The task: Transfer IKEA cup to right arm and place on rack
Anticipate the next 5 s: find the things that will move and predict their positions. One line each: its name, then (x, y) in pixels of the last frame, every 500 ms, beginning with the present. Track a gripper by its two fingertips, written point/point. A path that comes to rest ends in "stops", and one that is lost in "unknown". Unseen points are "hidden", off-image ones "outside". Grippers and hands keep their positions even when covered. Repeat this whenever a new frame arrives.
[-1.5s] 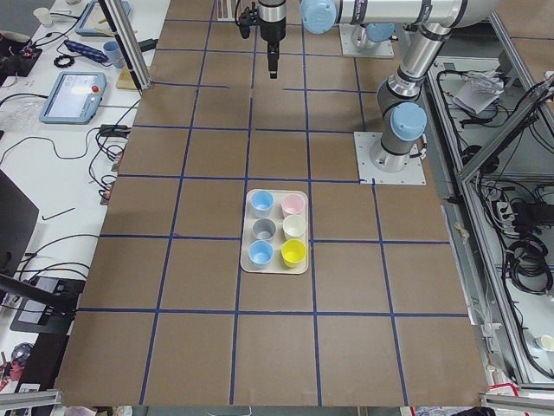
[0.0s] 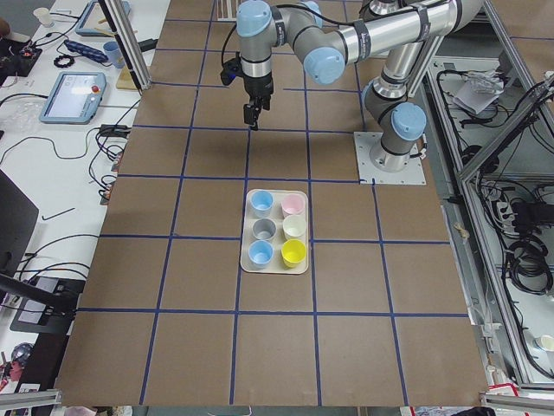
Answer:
light blue cup: (262, 204) (262, 204) (262, 204) (262, 204) (262, 204) (261, 202) (256, 198) (251, 191) (247, 153) (243, 116) (245, 78)
robot's left gripper: (256, 128)/(266, 109) (250, 173)/(266, 155) (247, 197)/(265, 179) (246, 213)/(263, 195) (247, 218)/(263, 199) (248, 220)/(263, 203) (255, 214)/(258, 210) (245, 202)/(245, 201) (235, 165)/(235, 165) (237, 121)/(237, 120) (247, 75)/(247, 74)

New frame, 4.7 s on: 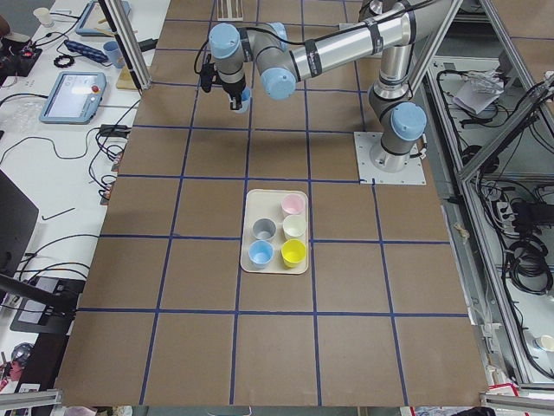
light blue cup: (241, 100) (248, 62) (255, 24) (259, 4) (261, 1) hidden hidden hidden hidden hidden hidden
robot's left gripper: (240, 101)/(240, 101) (253, 56)/(253, 55) (264, 25)/(264, 24) (263, 10)/(262, 10) (266, 3)/(266, 2) (268, 0)/outside outside outside outside outside outside

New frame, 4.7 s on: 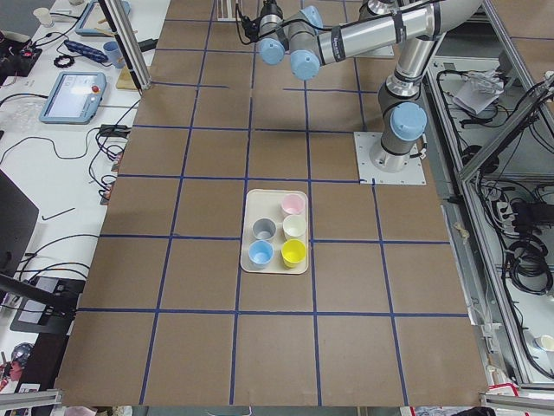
robot's left gripper: outside outside outside outside outside outside (276, 5)/outside (274, 22)/outside (275, 47)/(264, 22) (274, 73)/(268, 53) (272, 84)/(269, 67)

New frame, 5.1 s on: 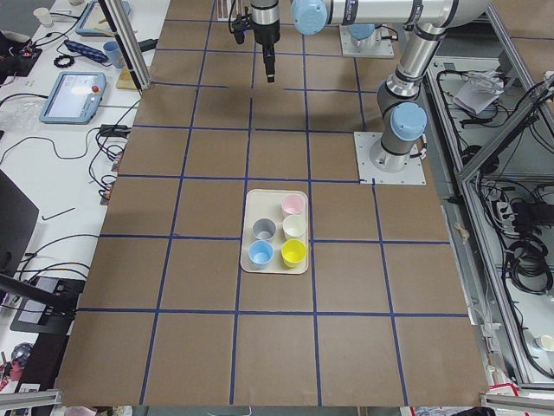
robot's right gripper: outside outside outside outside outside outside outside outside outside (269, 4)/outside outside

